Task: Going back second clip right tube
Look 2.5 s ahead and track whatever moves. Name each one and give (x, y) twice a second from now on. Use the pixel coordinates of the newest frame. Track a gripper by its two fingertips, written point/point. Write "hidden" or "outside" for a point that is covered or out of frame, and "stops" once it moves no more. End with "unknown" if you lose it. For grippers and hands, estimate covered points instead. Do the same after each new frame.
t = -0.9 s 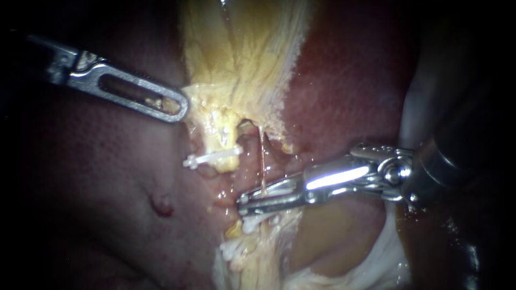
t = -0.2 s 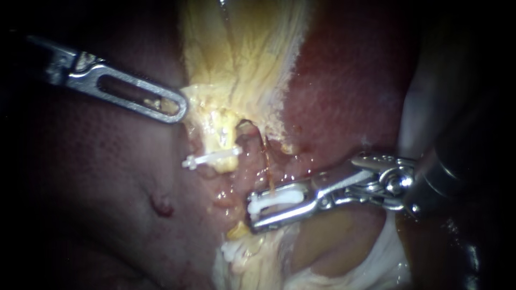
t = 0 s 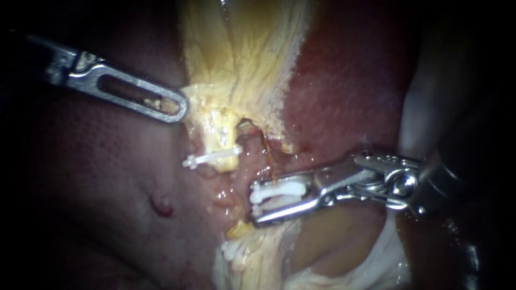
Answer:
white surgical clip: (277, 192) (266, 193) (265, 193) (271, 193) (275, 193) (276, 193)
yellow gallbladder with ducts: (240, 71) (240, 71) (240, 71) (246, 73) (252, 74) (255, 74)
left gripper: (186, 109)/(184, 112) (186, 109)/(184, 112) (185, 110)/(183, 113) (205, 120)/(203, 123) (222, 125)/(220, 129) (230, 125)/(227, 128)
right gripper: (252, 185)/(254, 222) (267, 160)/(261, 202) (296, 147)/(297, 197) (306, 141)/(309, 192) (313, 138)/(317, 189) (314, 139)/(318, 190)

